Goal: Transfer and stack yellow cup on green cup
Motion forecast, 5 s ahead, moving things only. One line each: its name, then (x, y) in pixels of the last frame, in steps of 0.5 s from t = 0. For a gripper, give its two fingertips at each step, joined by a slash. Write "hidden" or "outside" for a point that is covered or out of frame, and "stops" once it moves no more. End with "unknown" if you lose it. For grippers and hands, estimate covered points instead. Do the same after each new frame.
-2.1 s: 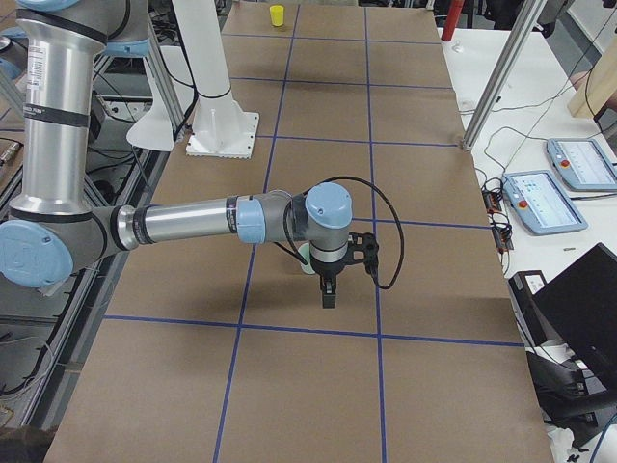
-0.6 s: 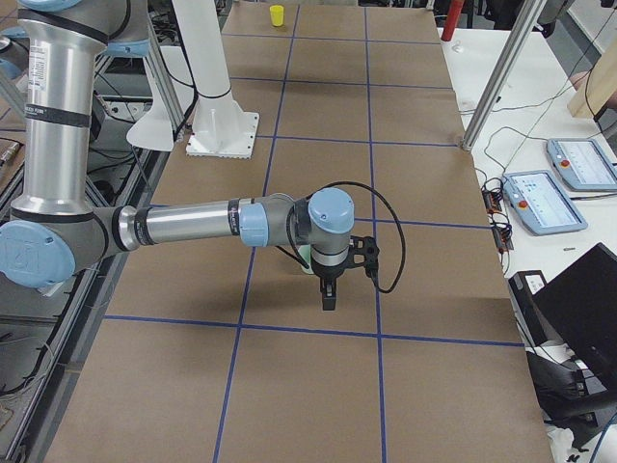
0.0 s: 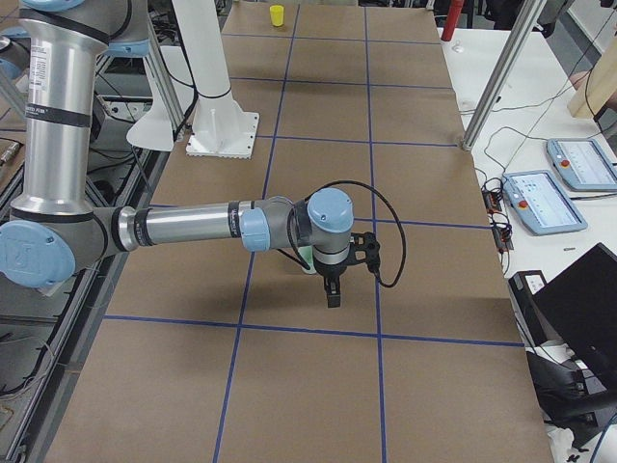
robot's left gripper: outside outside outside (324, 4)/(334, 13) (325, 14)/(339, 20) (307, 19)/(323, 24) (291, 23)/(307, 24) (276, 26)/(291, 25) (267, 24)/(282, 23) (265, 21)/(280, 21) (264, 19)/(279, 20)
robot's right gripper: (329, 270)/(333, 302) (327, 270)/(330, 302) (325, 270)/(328, 302) (321, 269)/(326, 300) (321, 270)/(327, 300) (320, 268)/(326, 298) (322, 270)/(329, 299) (321, 272)/(328, 301) (320, 273)/(327, 302) stops

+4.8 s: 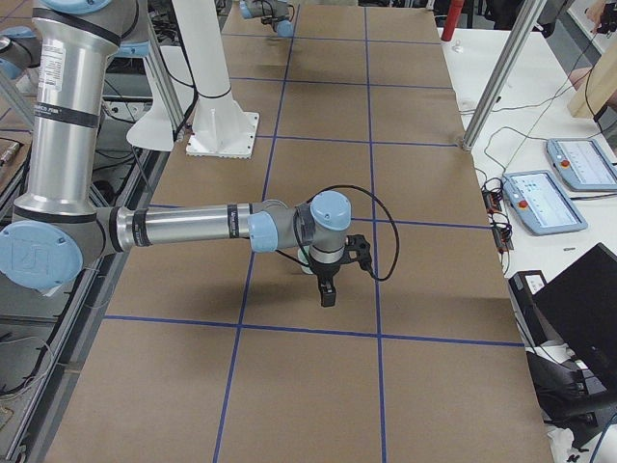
yellow cup: hidden hidden hidden hidden hidden hidden hidden (298, 2) (318, 9) (355, 22) (370, 32)
robot's left gripper: (265, 20)/(279, 21) (265, 19)/(280, 19) (267, 19)/(282, 20) (270, 19)/(285, 20) (270, 19)/(285, 20) (271, 19)/(285, 20) (272, 14)/(282, 16) (279, 6)/(290, 10) (314, 13)/(323, 19) (351, 26)/(358, 35) (377, 35)/(379, 45)
robot's right gripper: (317, 275)/(324, 304) (316, 276)/(322, 305) (316, 276)/(322, 306) (315, 276)/(321, 305) (315, 274)/(321, 304) (315, 273)/(321, 303) (315, 270)/(321, 299) (316, 263)/(323, 293) (319, 257)/(326, 286) (322, 253)/(329, 282) (325, 252)/(331, 281)

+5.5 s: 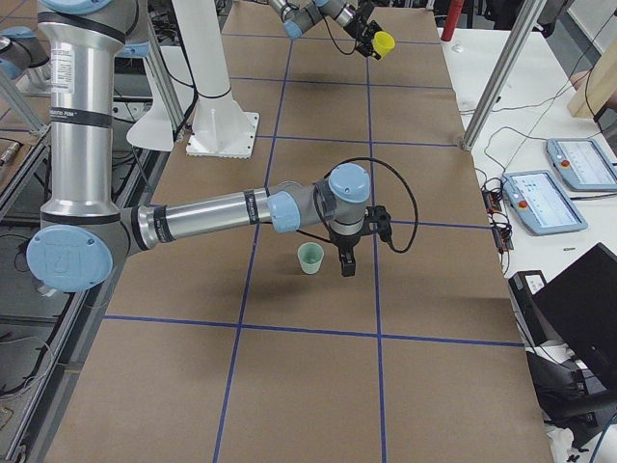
yellow cup: (382, 43) (364, 70) (350, 85) (341, 88) (337, 88) hidden hidden hidden (310, 103) stops
robot's left gripper: (385, 52)/(377, 63) (370, 77)/(358, 84) (353, 93)/(339, 97) (349, 97)/(335, 102) (345, 97)/(330, 101) (344, 98)/(328, 101) (331, 103)/(314, 105) (320, 107)/(303, 108) stops
robot's right gripper: (345, 239)/(351, 268) (362, 209)/(366, 237) (367, 182)/(369, 210) (367, 156)/(368, 183) (363, 128)/(361, 153) (357, 116)/(354, 141) (346, 105)/(342, 129) (335, 96)/(332, 120) (328, 95)/(327, 118) (323, 96)/(323, 118) (317, 97)/(318, 118)

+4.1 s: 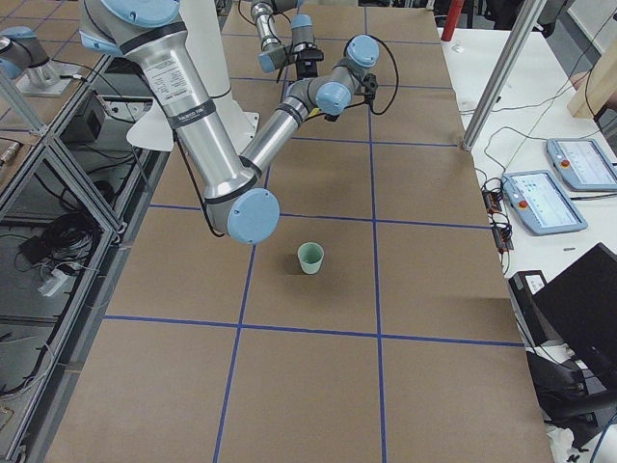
yellow cup: (310, 103) (310, 104) (310, 104) (309, 104) (309, 104) (315, 112) (325, 124) (335, 137) (335, 166) (328, 210) (322, 233)
robot's left gripper: (319, 111)/(302, 112) (319, 111)/(302, 112) (319, 111)/(302, 112) (319, 110)/(302, 111) (319, 110)/(302, 111) (320, 111)/(302, 112) (321, 107)/(297, 108) (323, 105)/(299, 106) (332, 103)/(310, 107) stops
robot's right gripper: (327, 95)/(326, 119) (320, 96)/(321, 118) (316, 97)/(317, 118) (313, 102)/(314, 119) (313, 110)/(313, 113) (311, 111)/(311, 112) (311, 115)/(311, 116) (328, 130)/(328, 131) (340, 174)/(340, 175) (327, 218)/(326, 219) (316, 247)/(316, 248)

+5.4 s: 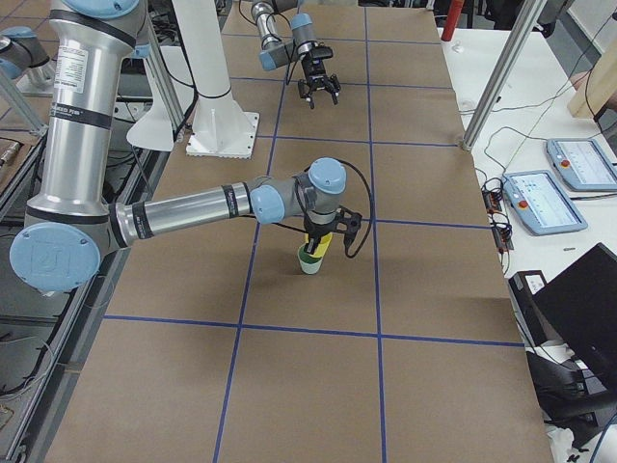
yellow cup: (319, 242) (318, 244) (318, 246) (316, 248) (314, 251) (312, 254) stops
robot's left gripper: (335, 104)/(313, 108) (334, 104)/(313, 109) (334, 105)/(313, 109) (334, 105)/(312, 109) (333, 105)/(312, 109) (333, 105)/(312, 109) (336, 105)/(315, 109) (368, 93)/(353, 103) (383, 65)/(376, 79) (380, 30)/(375, 42) (365, 5)/(360, 13)
robot's right gripper: (314, 249)/(313, 250) (312, 248)/(311, 249) (312, 251)/(311, 252) (311, 252)/(311, 253) (311, 252)/(310, 253) (311, 251)/(309, 255) (316, 240)/(307, 261) (328, 230)/(320, 256) (352, 230)/(346, 256) (365, 243)/(362, 272) (368, 267)/(367, 297)

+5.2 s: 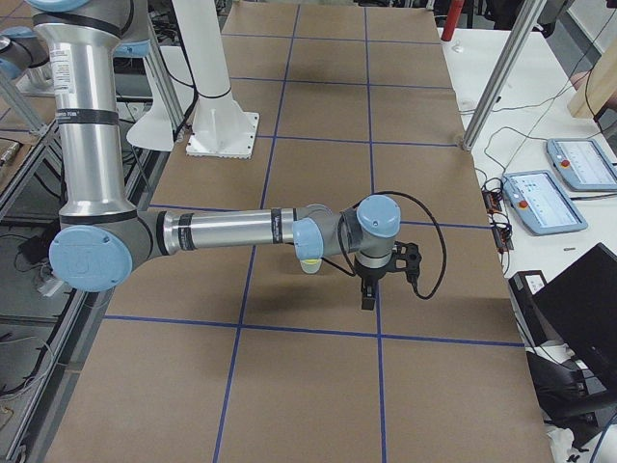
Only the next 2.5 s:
robot's right gripper: (367, 275)/(366, 307) (361, 285)/(361, 317) stops

